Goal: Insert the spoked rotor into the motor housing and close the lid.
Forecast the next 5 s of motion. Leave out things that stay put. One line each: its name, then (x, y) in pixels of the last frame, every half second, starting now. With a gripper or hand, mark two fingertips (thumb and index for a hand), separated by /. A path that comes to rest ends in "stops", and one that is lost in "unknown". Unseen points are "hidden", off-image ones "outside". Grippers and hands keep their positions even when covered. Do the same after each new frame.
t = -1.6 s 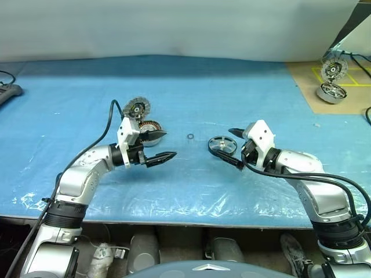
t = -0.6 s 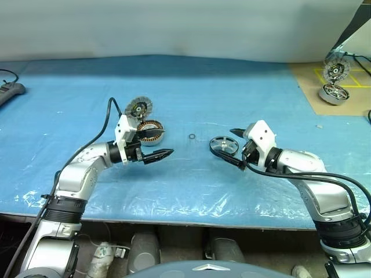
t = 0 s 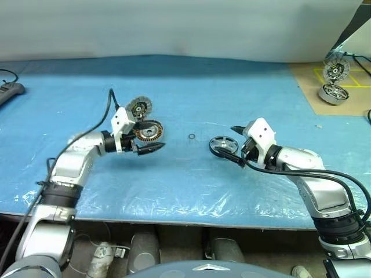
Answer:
motor housing with copper coils: (151, 133) (152, 132) (154, 132) (154, 132) (154, 132) (154, 132) (154, 132) (154, 133) (154, 137) (156, 144) (171, 157)
round gray motor lid: (139, 108) (142, 108) (145, 107) (144, 107) (143, 107) (143, 107) (144, 107) (144, 107) (147, 112) (152, 120) (169, 130)
spoked rotor: (224, 147) (226, 147) (228, 148) (228, 148) (227, 148) (228, 148) (230, 149) (228, 148) (228, 149) stops
left gripper: (157, 123)/(165, 144) (153, 127)/(160, 146) (150, 130)/(154, 148) (153, 130)/(156, 150) (156, 130)/(158, 150) (155, 128)/(158, 148) (154, 130)/(155, 151) (155, 131)/(155, 150) (155, 136)/(154, 152) (157, 143)/(153, 159) (172, 156)/(165, 174)
right gripper: (230, 127)/(214, 148) (231, 132)/(214, 151) (231, 137)/(214, 153) (233, 135)/(214, 152) (235, 136)/(214, 152) (237, 138)/(218, 154) stops

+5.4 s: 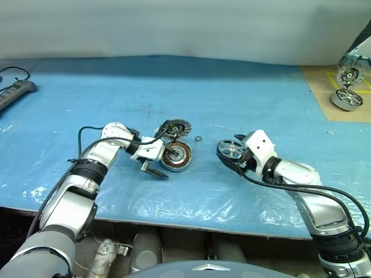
spoked rotor: (231, 151) (228, 149) hidden (221, 147) (224, 149) (224, 148) (224, 147) (225, 147) (227, 147) (227, 147) (223, 144)
small dark ring washer: (198, 138) (195, 138) (191, 137) (191, 137) hidden hidden hidden (222, 128) stops
left gripper: (179, 155)/(169, 177) (173, 147)/(168, 173) (148, 147)/(157, 166) (151, 162)/(159, 182) (155, 158)/(161, 178) (161, 152)/(168, 173) (170, 145)/(177, 165) (173, 142)/(181, 161) (172, 146)/(180, 166) (171, 149)/(177, 169) (172, 149)/(178, 169)
right gripper: (234, 136)/(216, 153) (231, 126)/(214, 145) (202, 122)/(190, 142) (194, 123)/(183, 141) (197, 125)/(186, 142) (196, 123)/(186, 141) (209, 109)/(196, 126) (227, 105)/(212, 118) (224, 120)/(214, 133) (226, 121)/(215, 134) (226, 124)/(215, 133)
human hand: outside outside outside (198, 112)/(188, 110) (188, 133)/(184, 130) (230, 116)/(224, 111) (255, 133)/(246, 123) outside outside outside outside

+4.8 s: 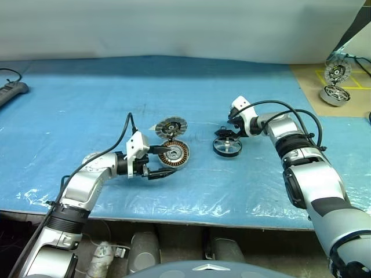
spoked rotor: (227, 147) (217, 141) (207, 136) (208, 136) (207, 135) stops
small dark ring washer: (223, 128) hidden hidden hidden hidden (171, 153) (170, 154) (171, 153) stops
left gripper: (171, 149)/(177, 170) (173, 149)/(179, 169) (175, 148)/(181, 169) (170, 146)/(177, 166) (163, 150)/(170, 169) (155, 153)/(164, 173) (152, 158)/(161, 177) (154, 158)/(163, 177) (163, 151)/(171, 170) (162, 149)/(171, 168) (161, 147)/(170, 166)
right gripper: (227, 122)/(214, 133) (224, 127)/(216, 134) (220, 131)/(218, 134) (219, 140)/(218, 143) (195, 145)/(194, 149) (170, 150)/(170, 154) (170, 152)/(168, 156) (171, 151)/(170, 156) (173, 150)/(172, 154) (174, 148)/(173, 154) (175, 147)/(174, 154)

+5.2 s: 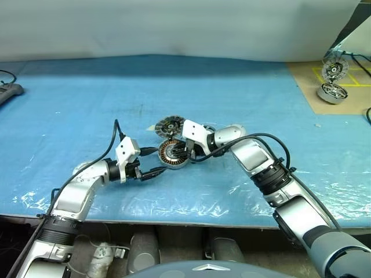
left gripper: (158, 149)/(167, 167) (158, 149)/(167, 168) (159, 149)/(168, 167) (158, 149)/(166, 169) (159, 149)/(168, 169) (160, 149)/(168, 169) (159, 150)/(166, 170) (153, 152)/(161, 171) (152, 153)/(159, 173) (153, 150)/(161, 170) (150, 147)/(158, 165)
right gripper: (174, 147)/(173, 154) (175, 145)/(173, 154) (174, 142)/(172, 154) (174, 149)/(173, 153) (173, 150)/(172, 153) (170, 149)/(169, 152) (167, 147)/(167, 151) (168, 155)/(166, 158) (168, 146)/(167, 148) (171, 153)/(170, 156) (202, 131)/(201, 135)

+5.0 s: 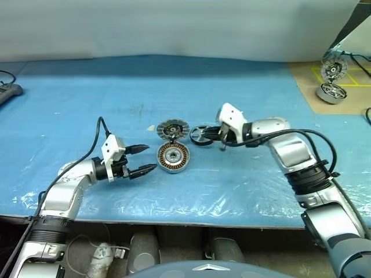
spoked rotor: (204, 135) (204, 135) (206, 134) (205, 136) (204, 142) (180, 149) (178, 152) (174, 155) (175, 155) stops
left gripper: (150, 147)/(158, 165) (151, 148)/(160, 166) (151, 150)/(160, 168) (151, 149)/(160, 167) (152, 144)/(160, 162) (152, 144)/(159, 163) (151, 148)/(159, 167) (152, 149)/(161, 168) (152, 141)/(161, 157) (152, 112)/(161, 119) (168, 96)/(169, 98)
right gripper: (202, 131)/(201, 135) (210, 119)/(205, 134) (206, 127)/(205, 140) (206, 130)/(204, 139) (206, 137)/(203, 146) (183, 142)/(181, 153) (180, 145)/(179, 155) (182, 138)/(181, 156) (177, 146)/(176, 150) (184, 148)/(183, 152) (207, 149)/(206, 151)

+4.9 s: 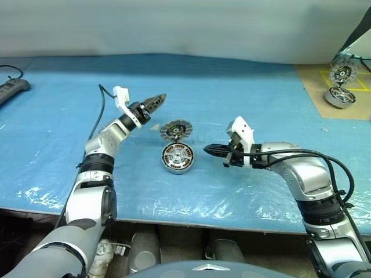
round gray motor lid: (176, 130) (177, 132) (180, 144) (180, 154) (178, 156) (176, 156) stops
left gripper: (165, 94)/(166, 96) (183, 104)/(184, 106) (190, 127)/(191, 129) (189, 139)/(190, 142) (183, 132)/(184, 135) (167, 135)/(169, 140) (153, 148)/(156, 153) (152, 151)/(156, 156) (155, 147)/(159, 152) (157, 146)/(161, 152) (164, 147)/(167, 152)
right gripper: (205, 147)/(203, 149) (216, 156)/(215, 158) (225, 160)/(224, 162) (225, 152)/(222, 156) (216, 134)/(211, 141) (196, 127)/(188, 144) (179, 135)/(172, 159) (175, 141)/(170, 164) (175, 142)/(169, 162) stops

